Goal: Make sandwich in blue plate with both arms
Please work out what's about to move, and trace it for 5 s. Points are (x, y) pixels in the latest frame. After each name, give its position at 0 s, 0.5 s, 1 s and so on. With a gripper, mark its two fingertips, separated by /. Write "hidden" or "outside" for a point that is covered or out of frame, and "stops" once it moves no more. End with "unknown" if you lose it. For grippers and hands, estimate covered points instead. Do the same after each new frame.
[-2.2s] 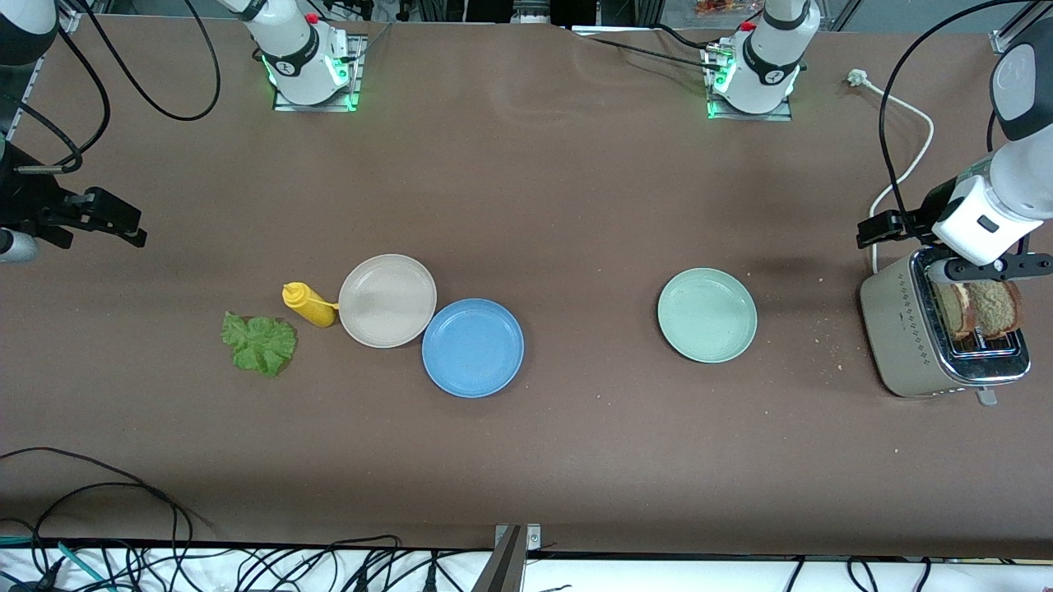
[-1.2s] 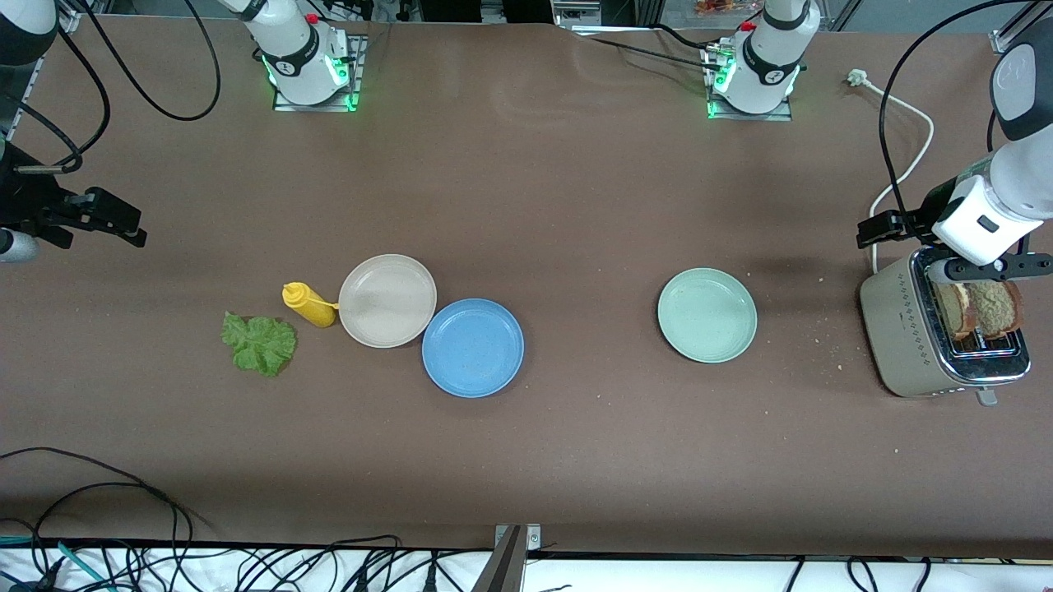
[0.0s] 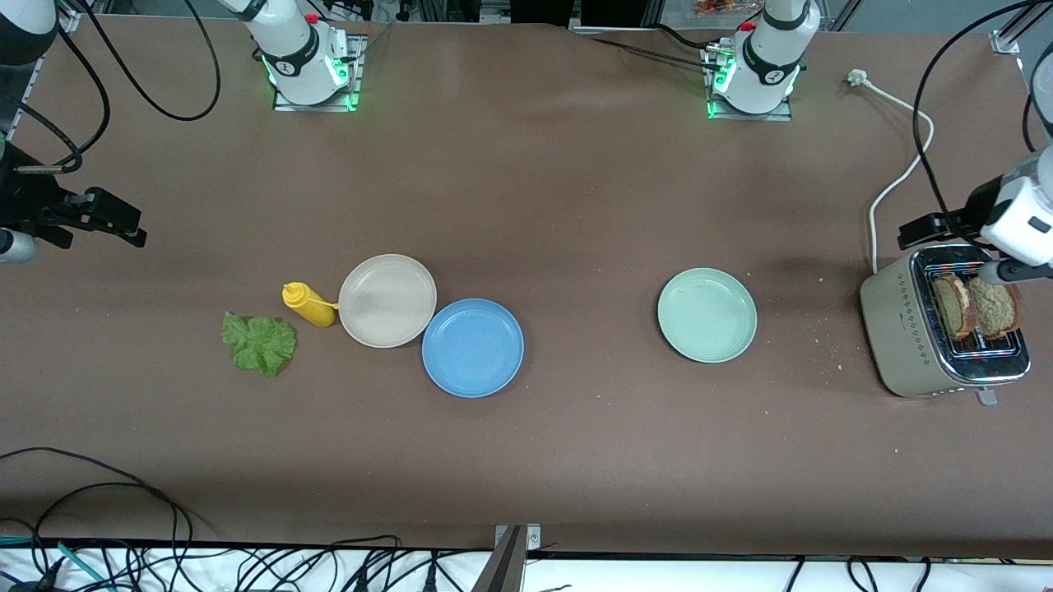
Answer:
slice of brown bread: (953, 312) (953, 312) (953, 312) (953, 312) (953, 312) (953, 312) (962, 306) (981, 277) (930, 257) (783, 279) (654, 300)
robot's left gripper: (902, 243)/(962, 234) (952, 258)/(1012, 248) (942, 290)/(999, 280) (932, 294)/(989, 285) (930, 299)/(984, 291) (936, 298)/(964, 293) (956, 296)/(964, 294) (998, 254)/(1005, 252) (960, 228)/(967, 226) (795, 248)/(800, 244) (638, 279)/(642, 275)

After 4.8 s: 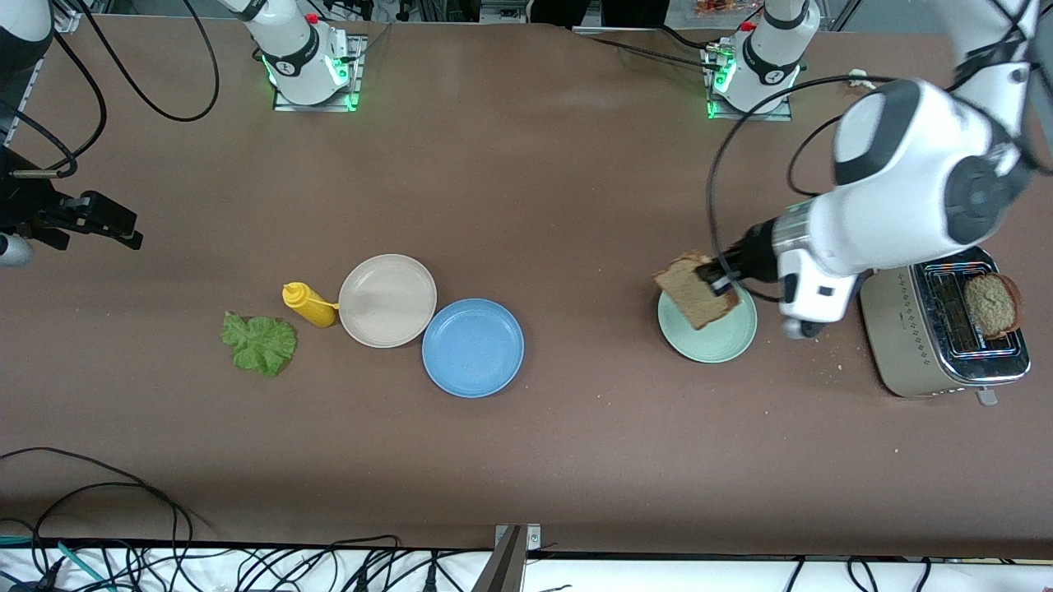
slice of brown bread: (696, 291) (594, 314) (492, 336) (484, 350) (473, 355) (466, 353) (460, 350) (464, 351) (469, 350) stops
robot's left gripper: (699, 271)/(703, 268) (562, 303)/(566, 300) (488, 312)/(491, 310) (480, 328)/(483, 326) (468, 332)/(472, 330) (460, 334)/(463, 332) (455, 327)/(459, 325) (455, 331)/(465, 326) (452, 331)/(484, 313) (464, 318)/(500, 301) (482, 310)/(519, 292)

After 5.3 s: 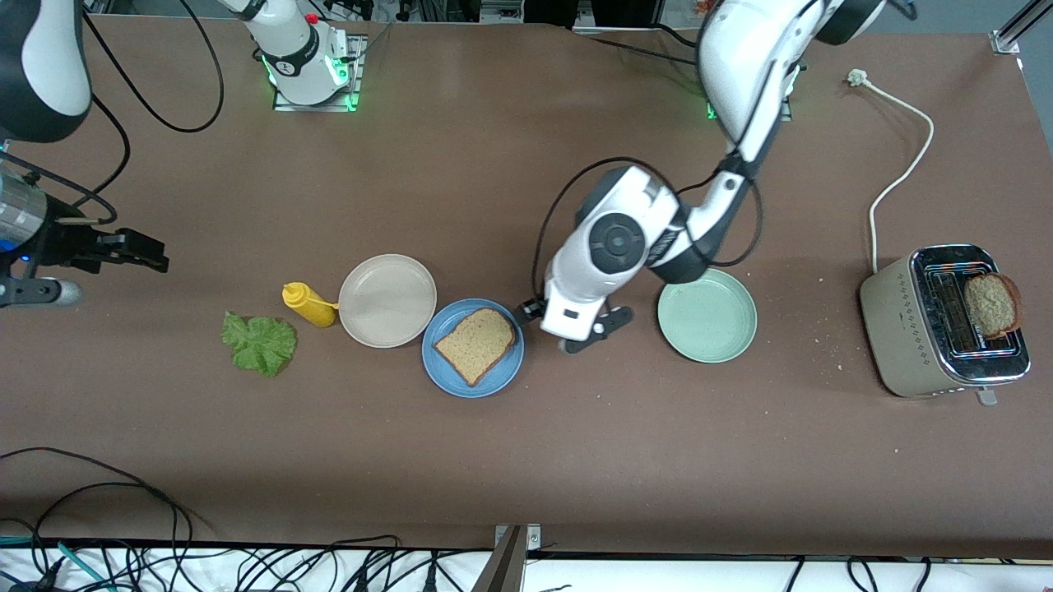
green lettuce leaf: (258, 344) (258, 344) (258, 344) (258, 344) (258, 344) (258, 344) (257, 345) (239, 333) (219, 305) (239, 285) (287, 276)
robot's left gripper: (523, 315)/(564, 293) (636, 309)/(684, 286) (758, 287)/(813, 271) (815, 286)/(872, 276) stops
robot's right gripper: (99, 267)/(162, 266) (139, 287)/(197, 284) (176, 321)/(229, 314) (195, 352)/(243, 345) (212, 360)/(256, 352) (225, 357)/(264, 350) (246, 357)/(254, 355) (225, 347)/(228, 346) (204, 317)/(206, 317) (206, 290)/(209, 289) (265, 282)/(267, 281)

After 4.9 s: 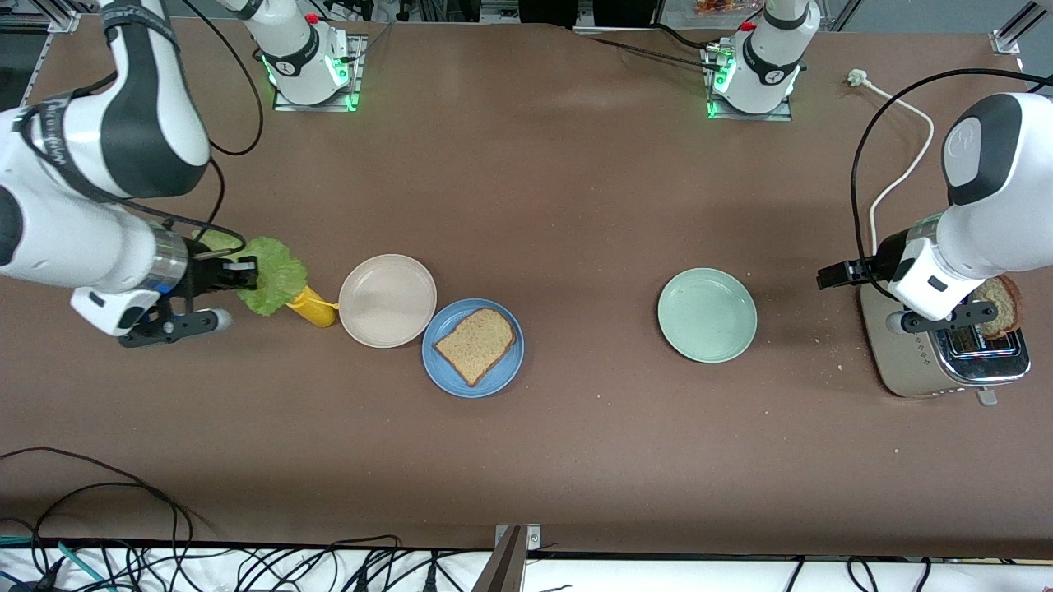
green lettuce leaf: (267, 275) (357, 282) (440, 296) (467, 325) (477, 336) stops
robot's left gripper: (821, 282)/(873, 275) (821, 282)/(874, 274) (821, 280)/(874, 273) (822, 278)/(874, 272) (822, 277)/(874, 271) (822, 276)/(875, 270) (850, 269)/(903, 264) stops
robot's right gripper: (249, 284)/(252, 284) (349, 274)/(351, 274) (429, 304)/(432, 304) (466, 324)/(469, 324) (452, 328)/(477, 334) (438, 329)/(482, 338) (394, 328)/(443, 326) (337, 301)/(386, 281) (284, 296)/(324, 259) (238, 312)/(264, 266) (226, 323)/(237, 276)

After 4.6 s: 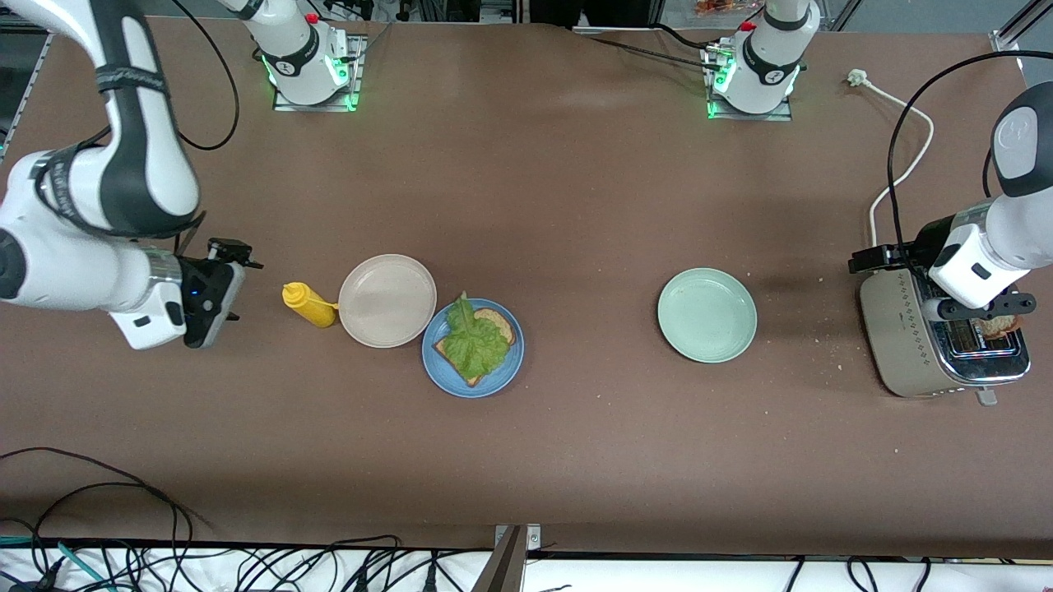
yellow mustard bottle: (309, 304) (309, 304) (309, 304) (309, 304) (309, 304) (308, 310) (308, 322) (320, 328) (344, 329) (376, 320) (411, 299)
robot's left gripper: (852, 266)/(906, 262) (852, 266)/(906, 262) (852, 266)/(906, 262) (853, 266)/(906, 262) (854, 266)/(907, 262) (854, 266)/(907, 262) (854, 266)/(907, 262) (853, 266)/(906, 262) (853, 266)/(906, 262) (853, 265)/(906, 262) (874, 263)/(931, 258)
robot's right gripper: (234, 314)/(256, 267) (228, 324)/(238, 277) (256, 330)/(258, 284) (290, 330)/(288, 287) (312, 330)/(309, 288) (329, 330)/(326, 292) (328, 329)/(328, 310) (320, 337)/(321, 318) (322, 322)/(325, 308) (331, 314)/(336, 301) (364, 293)/(369, 280)

